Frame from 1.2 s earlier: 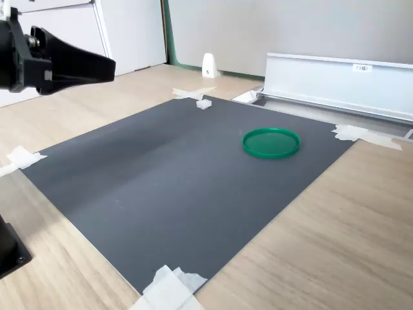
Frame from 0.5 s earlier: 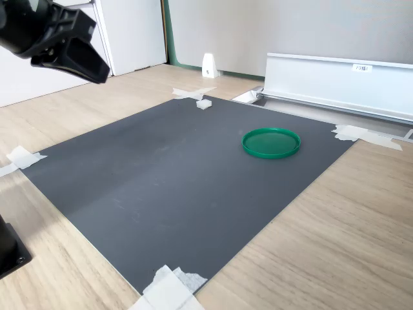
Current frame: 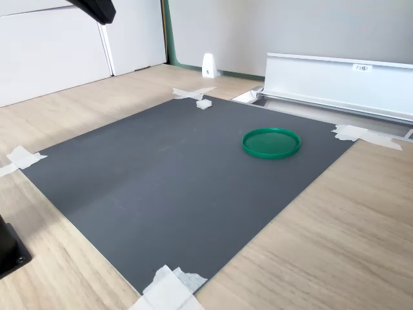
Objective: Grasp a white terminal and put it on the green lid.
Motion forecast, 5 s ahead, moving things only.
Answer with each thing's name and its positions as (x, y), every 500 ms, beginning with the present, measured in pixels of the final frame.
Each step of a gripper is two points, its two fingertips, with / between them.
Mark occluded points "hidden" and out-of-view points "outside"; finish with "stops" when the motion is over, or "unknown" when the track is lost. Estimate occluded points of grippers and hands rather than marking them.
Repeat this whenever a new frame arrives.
white terminal block: (204, 104) (204, 104) (204, 104) (204, 104) (204, 104) (204, 104) (204, 104) (204, 104) (204, 104) (204, 105) (216, 79)
gripper: (113, 12)/(113, 12) (127, 17)/(161, 13) (165, 8)/(206, 5) (177, 33)/(214, 32) (177, 53)/(211, 46) (184, 80)/(212, 71) (183, 101)/(208, 91) (188, 105)/(211, 94) (193, 104)/(211, 96) (196, 103)/(207, 99) (213, 67)/(227, 64)

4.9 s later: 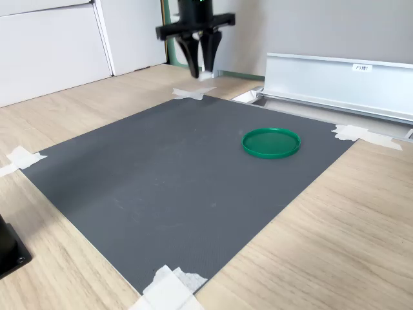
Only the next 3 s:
white terminal block: (204, 76) (265, 91) (275, 106) (274, 121) (272, 136) stops
gripper: (201, 71)/(214, 67) (265, 83)/(281, 78) (266, 131)/(282, 126) (253, 137)/(287, 129) outside outside (91, 29)/(91, 29)

